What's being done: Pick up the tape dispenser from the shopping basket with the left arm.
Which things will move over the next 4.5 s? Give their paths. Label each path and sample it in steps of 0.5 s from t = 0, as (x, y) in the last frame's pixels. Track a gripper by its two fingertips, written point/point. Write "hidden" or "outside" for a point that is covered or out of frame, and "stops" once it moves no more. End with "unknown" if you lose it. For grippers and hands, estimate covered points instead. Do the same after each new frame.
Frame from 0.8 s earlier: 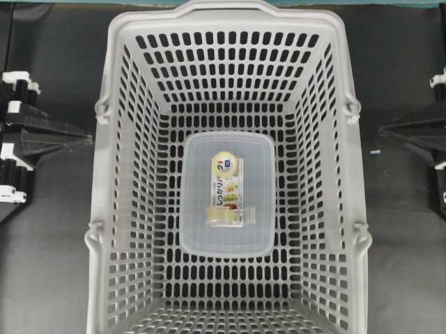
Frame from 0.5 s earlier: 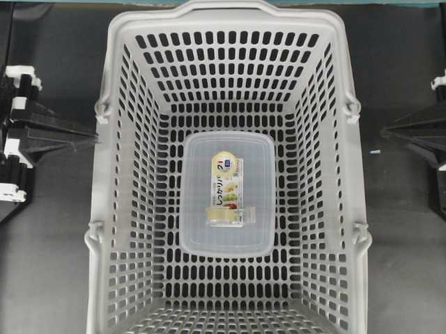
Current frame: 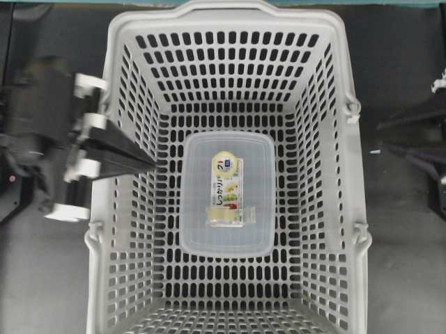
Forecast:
clear tape dispenser with yellowish tape: (231, 216) (231, 216) (231, 216) (233, 201) (236, 188) (239, 181) stops
left gripper: (157, 164)/(156, 168) (202, 171)/(197, 203) (222, 196)/(219, 225) (224, 188)/(222, 210) (227, 179)/(225, 195) (230, 172)/(228, 189) stops
right gripper: (376, 126)/(380, 146) (380, 114)/(384, 154) (380, 113)/(384, 154) (381, 113)/(385, 154) stops

